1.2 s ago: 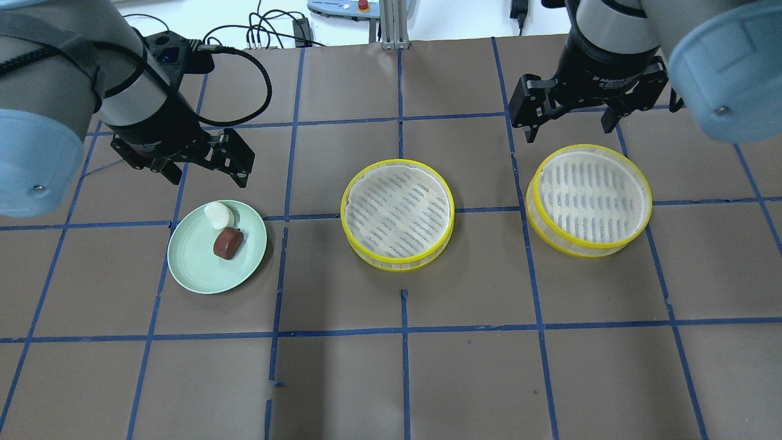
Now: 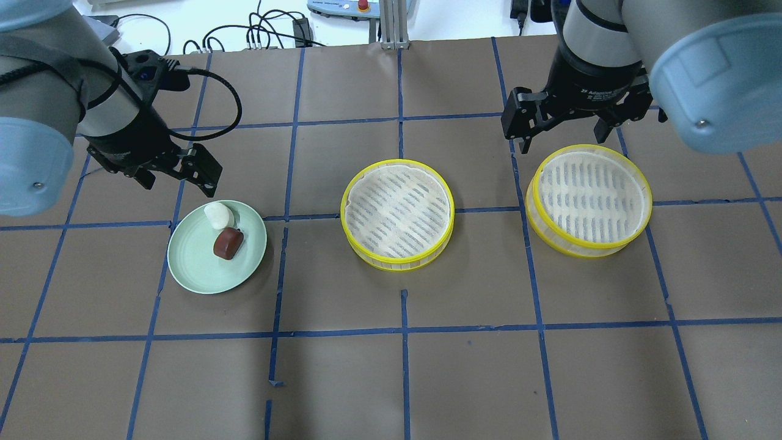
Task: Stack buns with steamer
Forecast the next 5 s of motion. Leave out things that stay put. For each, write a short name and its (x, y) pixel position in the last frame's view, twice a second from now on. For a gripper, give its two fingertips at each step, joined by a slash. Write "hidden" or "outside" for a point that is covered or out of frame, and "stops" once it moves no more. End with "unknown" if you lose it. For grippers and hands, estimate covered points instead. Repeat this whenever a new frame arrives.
white bun: (219, 215) (219, 215) (219, 215) (219, 215) (219, 215) (225, 201) (265, 192) (338, 198) (389, 202) stops
yellow-rimmed steamer basket: (589, 200) (589, 200) (589, 200) (589, 200) (589, 200) (589, 200) (593, 193) (601, 179) (607, 167) (557, 162) (469, 165)
robot's left gripper: (156, 182)/(212, 189) (178, 189)/(223, 196) (195, 193)/(237, 200) (204, 200)/(240, 206) (214, 203)/(231, 205) (215, 186)/(218, 186) (269, 170)/(271, 170) (372, 183)/(375, 183) (368, 184)/(396, 182) (276, 164)/(319, 170) (204, 199)/(244, 208)
robot's right gripper: (526, 146)/(595, 137) (524, 161)/(591, 152) (537, 169)/(598, 163) (592, 166)/(647, 163) (636, 171)/(683, 165) (627, 191)/(668, 185) (631, 191)/(642, 190) (647, 172)/(652, 171) (662, 155)/(667, 155) (620, 152)/(625, 151) (517, 159)/(522, 159)

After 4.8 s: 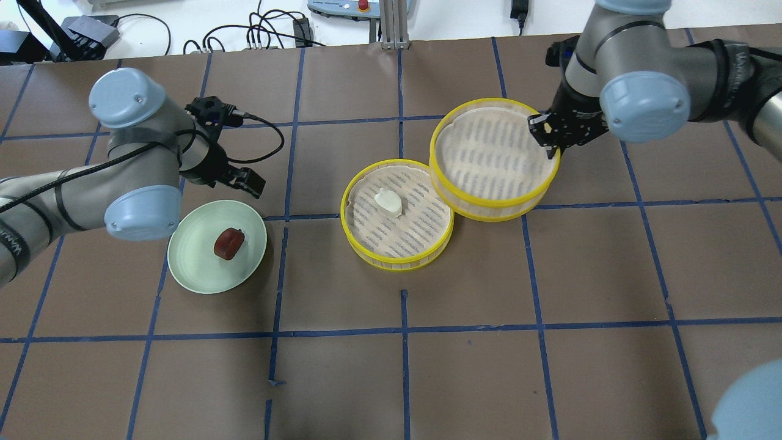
brown bun: (229, 243) (229, 243) (225, 231) (219, 212) (221, 182) (260, 162) (316, 156) (367, 160) (385, 228) (423, 203) (436, 194)
yellow-rimmed steamer basket: (494, 159) (427, 175) (401, 186) (398, 194) stops
robot's left gripper: (219, 180)/(260, 190) (204, 222)/(243, 230) (214, 238)/(244, 243) (220, 221)/(225, 222) (211, 177)/(214, 178) (277, 156)/(280, 157) (355, 140)/(358, 140) (358, 147)/(384, 143) (341, 146)/(389, 138) (289, 129)/(340, 130) (193, 126)/(251, 128)
robot's right gripper: (556, 154)/(561, 154) (473, 174)/(478, 175) (456, 187)/(460, 187) (454, 196)/(459, 196) (448, 196)/(469, 196) (480, 144)/(533, 146) (526, 133)/(590, 136) stops

